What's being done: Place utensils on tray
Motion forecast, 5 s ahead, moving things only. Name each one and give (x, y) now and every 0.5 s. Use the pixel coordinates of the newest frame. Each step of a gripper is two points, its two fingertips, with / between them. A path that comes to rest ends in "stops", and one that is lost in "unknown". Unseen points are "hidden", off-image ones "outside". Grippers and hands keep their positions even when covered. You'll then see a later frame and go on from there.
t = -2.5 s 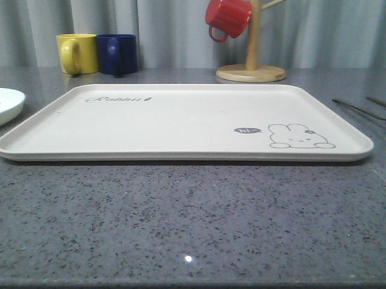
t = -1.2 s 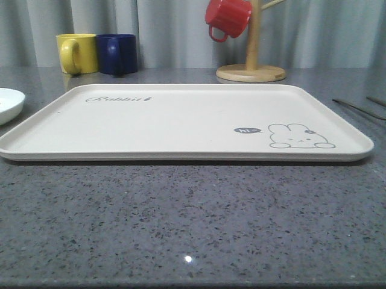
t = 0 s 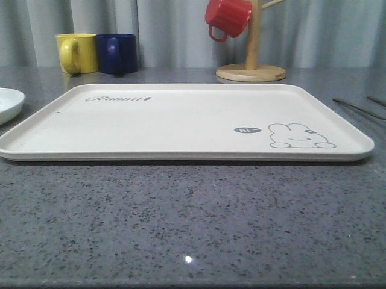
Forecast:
white plate: (8, 105) (9, 105) (16, 78) (58, 54) (109, 92) (112, 113) stops
robot's left gripper: outside outside outside outside (22, 41)/(23, 41) (14, 52)/(37, 45) outside outside outside outside outside

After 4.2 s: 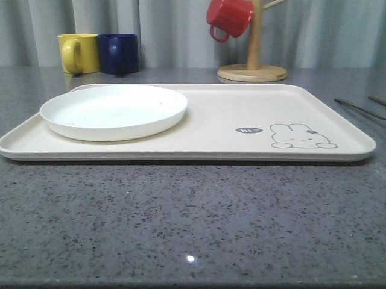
metal fork: (364, 110) (364, 110) (364, 110) (364, 110) (365, 109) (358, 86) (276, 89) (235, 111) (222, 121) (218, 122) (218, 122)
robot's right gripper: outside outside outside (363, 93)/outside (366, 112)/(381, 114) (351, 79)/(355, 80) (246, 60)/(249, 61) (212, 96)/(215, 98) (202, 101)/(220, 106) (212, 63)/(235, 70) (315, 41)/(339, 42)

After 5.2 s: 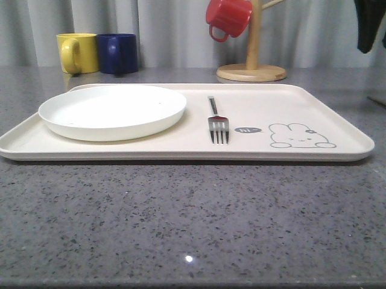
metal chopsticks: (378, 101) (378, 101) (378, 101) (377, 102) (375, 54) (291, 80) (269, 115) (264, 124) stops
robot's right gripper: (353, 40)/(377, 40) outside outside outside outside (269, 60)/(277, 62) (246, 102)/(254, 104) (236, 99)/(258, 105) (316, 60)/(342, 55) outside outside

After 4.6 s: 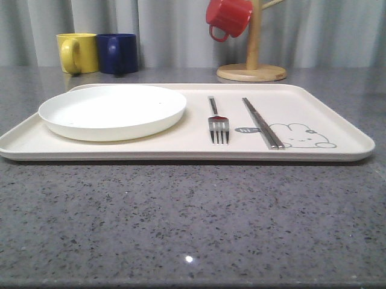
metal spoon: hidden hidden hidden hidden (354, 69) (314, 99) (307, 115) (305, 118) stops
robot's right gripper: outside outside outside outside (351, 54)/(355, 55) (283, 90)/(286, 91) (287, 98)/(291, 98) (277, 100)/(300, 105) (306, 42)/(306, 42) outside outside

